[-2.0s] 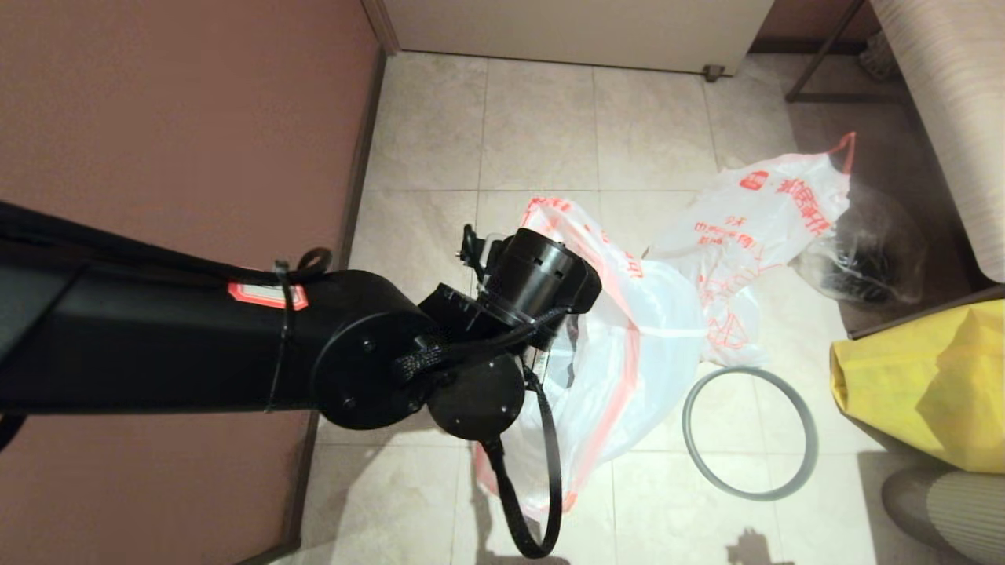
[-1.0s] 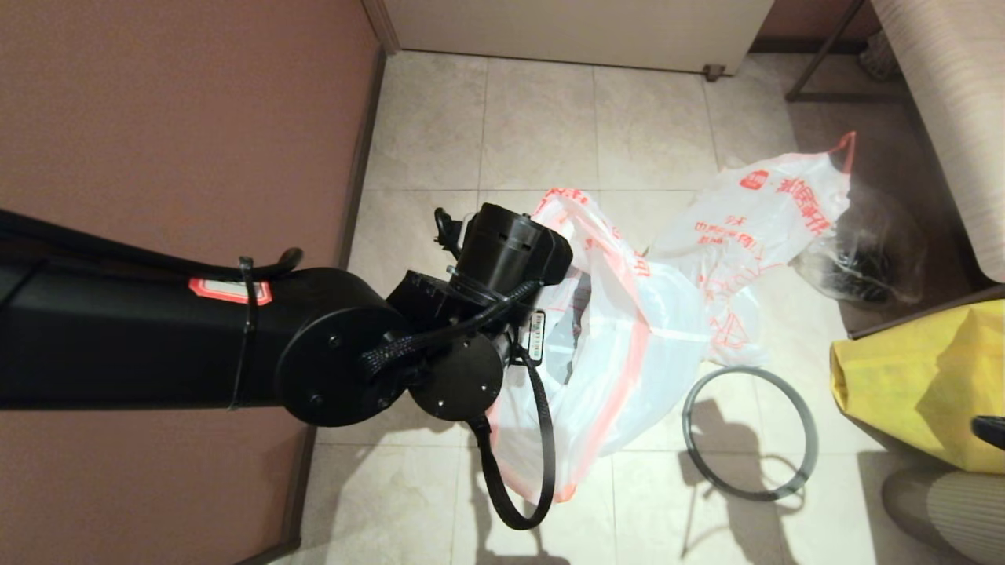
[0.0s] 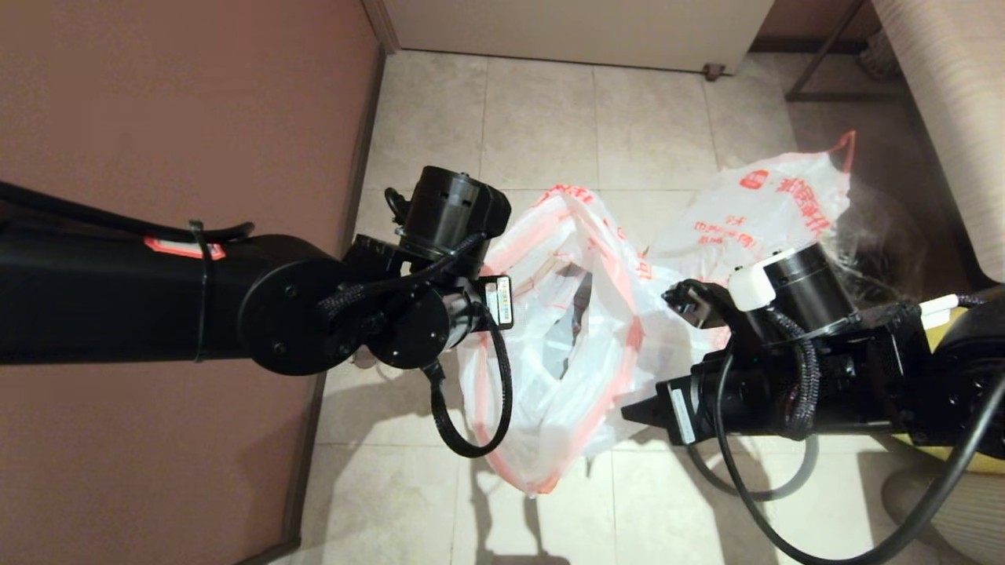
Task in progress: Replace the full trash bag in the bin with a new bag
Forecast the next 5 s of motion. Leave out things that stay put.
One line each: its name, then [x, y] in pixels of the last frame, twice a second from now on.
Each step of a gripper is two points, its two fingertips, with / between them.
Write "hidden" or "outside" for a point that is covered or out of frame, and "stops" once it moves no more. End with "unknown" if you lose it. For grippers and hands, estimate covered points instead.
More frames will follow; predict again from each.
white plastic bag with red print: [578, 337] [575, 335] [570, 330] [580, 322] [584, 323] [587, 324] [590, 325] [608, 328] [616, 332] [618, 353] [616, 357]
robot's left gripper: [470, 297]/[472, 297] [467, 293]/[468, 293] [455, 284]/[457, 284] [463, 300]/[464, 300] [479, 323]/[480, 323] [519, 308]/[520, 308] [532, 314]/[533, 314] [529, 317]/[531, 317] [523, 336]/[525, 336] [535, 378]/[536, 378] [521, 375]/[534, 377]
robot's right gripper: [623, 410]/[663, 398] [576, 401]/[627, 392] [592, 381]/[593, 381] [629, 355]/[631, 355] [610, 316]/[611, 316] [600, 351]/[601, 351] [615, 338]/[616, 338] [700, 335]/[701, 335] [740, 348]/[741, 348] [707, 371]/[708, 371] [703, 365]/[710, 365]

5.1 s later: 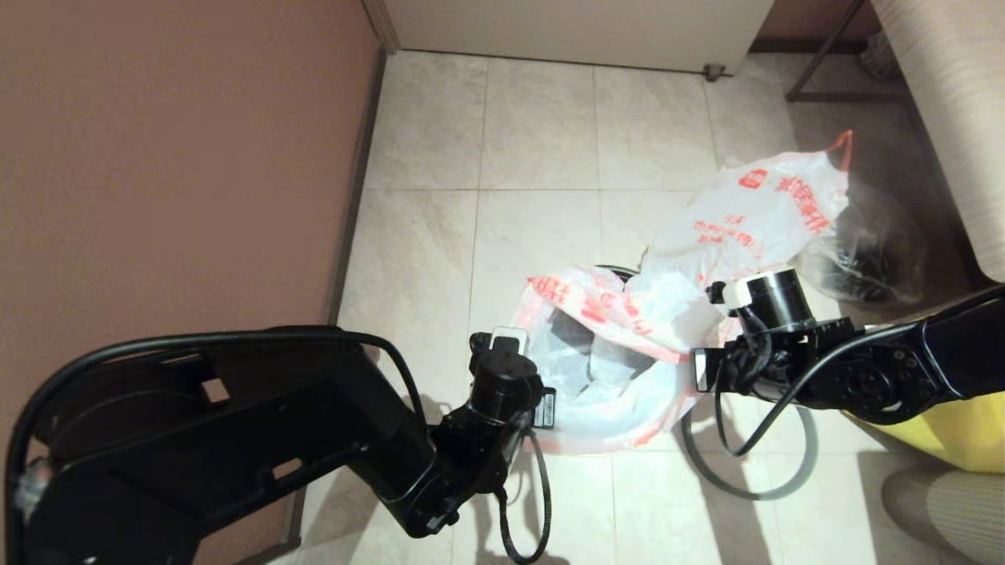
white plastic bag with red print: [616, 358] [619, 347] [619, 345] [621, 343] [624, 332] [628, 323] [632, 318] [635, 317] [639, 324] [633, 315] [630, 308]
black trash bin: [616, 347] [616, 342] [616, 342] [616, 342] [620, 334] [626, 327] [630, 322] [633, 322] [640, 330] [633, 323] [629, 317]
robot's left gripper: [516, 376]/[536, 378] [503, 355]/[556, 362] [493, 360]/[560, 371] [520, 407]/[600, 408] [506, 431]/[577, 409] [512, 413]/[580, 387] [529, 396]/[600, 367] [541, 377]/[604, 351] [558, 363]/[569, 358] [557, 352]/[561, 350] [552, 343]/[556, 341]
robot's right gripper: [699, 365]/[714, 365] [680, 357]/[732, 354] [676, 378]/[744, 371] [692, 377]/[771, 383] [697, 363]/[777, 373] [700, 362]/[780, 372] [707, 356]/[789, 367] [711, 343]/[793, 355] [709, 335]/[793, 347] [670, 367]/[737, 368] [690, 389]/[692, 389]

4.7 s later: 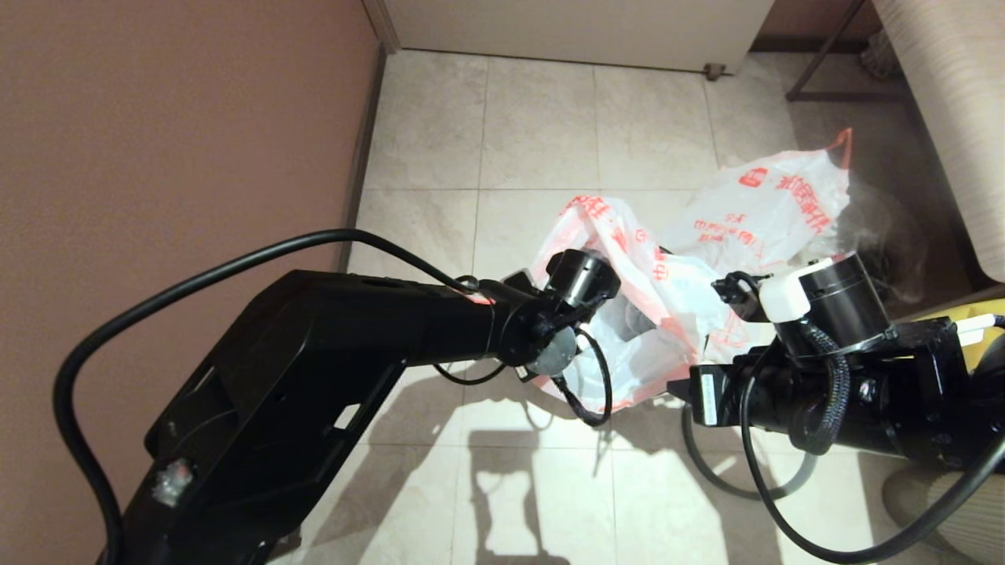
white plastic bag with red print: [630, 311] [630, 306] [629, 300] [624, 291] [618, 286] [616, 286] [613, 286] [615, 286] [620, 287] stops
black trash bin: [630, 319] [629, 316] [628, 312] [624, 306] [618, 304] [608, 304] [598, 303] stops
robot's left gripper: [552, 346]/[556, 343] [553, 343]/[558, 341] [555, 338]/[560, 335] [554, 331]/[558, 328] [553, 328]/[558, 326] [547, 322]/[552, 319] [548, 311]/[553, 308] stops
robot's right gripper: [671, 384]/[715, 383] [687, 360]/[688, 360] [694, 345]/[712, 342] [669, 328]/[719, 311] [696, 304]/[697, 304] [714, 335]/[716, 335] [693, 340]/[694, 340] [695, 334]/[731, 326] [705, 348]/[771, 339] [693, 338]/[722, 338] [681, 335]/[683, 335]

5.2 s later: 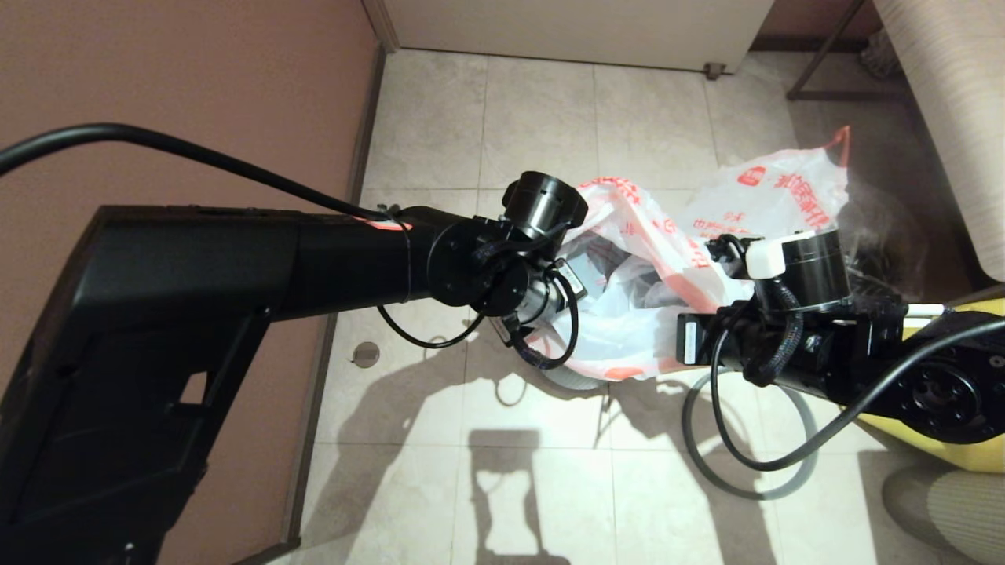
white plastic bag with red print: [623, 287] [627, 306] [630, 324] [630, 328] [623, 311] [631, 322] [619, 325] [619, 328] [624, 332] [637, 341] [640, 349]
black trash bin: [597, 308] [604, 315] [611, 323] [613, 325] [616, 326] [617, 326] [609, 322] [609, 323] [612, 327] [618, 334] [617, 334]
robot's left gripper: [550, 311]/[555, 308] [543, 349]/[548, 346] [545, 363]/[549, 360] [545, 360]/[549, 357] [547, 360]/[552, 357] [549, 359]/[554, 357] [549, 357]/[554, 355] [545, 363]/[549, 360] [545, 370]/[549, 367] [554, 375]/[559, 372] [556, 368]/[560, 365]
robot's right gripper: [684, 327]/[685, 327] [680, 343]/[682, 343] [685, 371]/[686, 371] [703, 349]/[704, 349] [703, 305]/[705, 305] [722, 333]/[724, 333] [690, 363]/[691, 363] [702, 328]/[703, 328] [718, 302]/[720, 302] [719, 292]/[720, 292] [709, 343]/[711, 343]

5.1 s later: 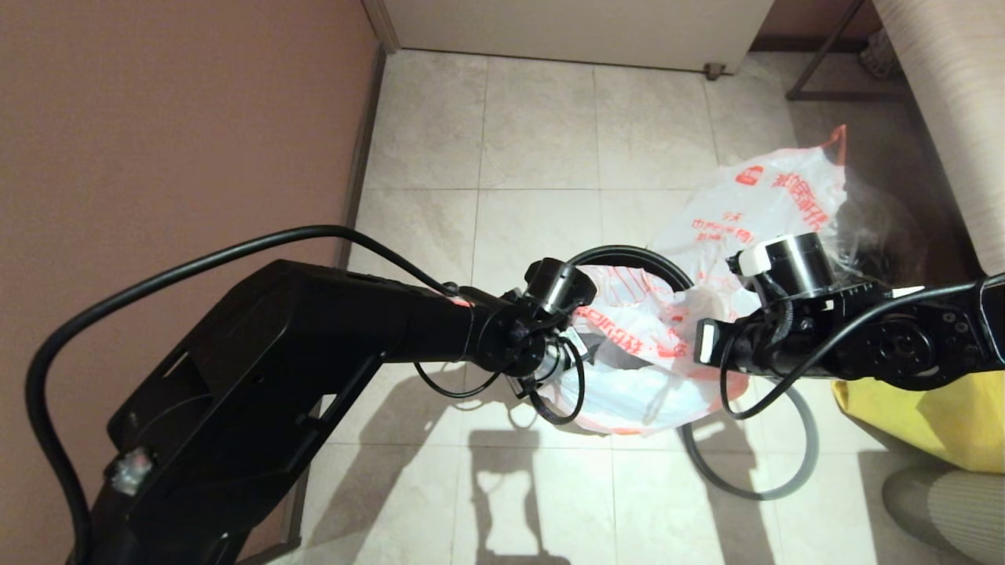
white plastic bag with red print: [641, 350] [641, 350] [633, 349] [631, 344] [637, 335] [644, 329] [651, 327] [653, 329] [665, 344] [672, 353] [676, 359]
black trash bin: [617, 334] [617, 334] [617, 334] [618, 334] [621, 333] [627, 334] [638, 338] [644, 341] [656, 362] [661, 375] [664, 384]
robot's left gripper: [556, 367]/[561, 365] [557, 366]/[562, 363] [557, 365]/[561, 362] [559, 364]/[563, 361] [562, 365]/[566, 362] [566, 370]/[571, 367] [570, 373]/[575, 371] [574, 377]/[579, 374] [583, 388]/[587, 385] [572, 419]/[577, 417] [578, 414]/[584, 413]
robot's right gripper: [706, 348]/[707, 348] [686, 369]/[688, 369] [671, 378]/[672, 378] [659, 369]/[660, 369] [680, 305]/[682, 305] [693, 278]/[694, 278] [717, 257]/[718, 258] [715, 269]/[717, 269] [715, 289]/[716, 289] [731, 275]/[732, 275] [705, 315]/[707, 315]

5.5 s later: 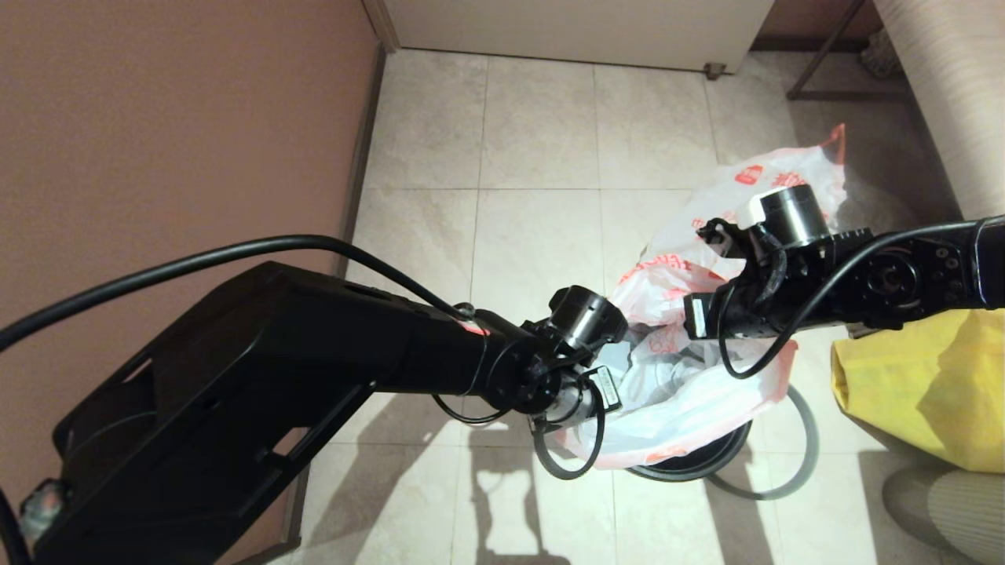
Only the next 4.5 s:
white plastic bag with red print: [680, 364] [664, 344] [621, 295] [587, 270] [559, 253] [552, 248] [554, 248] [554, 249] [559, 252] [567, 254]
black trash bin: [666, 392] [630, 348] [598, 314] [566, 289] [543, 275] stops
robot's left gripper: [586, 410]/[591, 408] [562, 378]/[567, 376] [539, 345]/[544, 342] [522, 322]/[526, 319] [496, 309]/[499, 305] [493, 307]/[497, 304] [493, 306]/[497, 303] [494, 309]/[498, 305] stops
robot's right gripper: [687, 324]/[688, 324] [744, 333]/[746, 333] [715, 313]/[716, 313] [653, 311]/[654, 311] [612, 310]/[635, 308] [577, 294]/[631, 293] [606, 289]/[607, 289] [614, 295]/[615, 295] [639, 315]/[641, 315] [664, 338]/[665, 338]

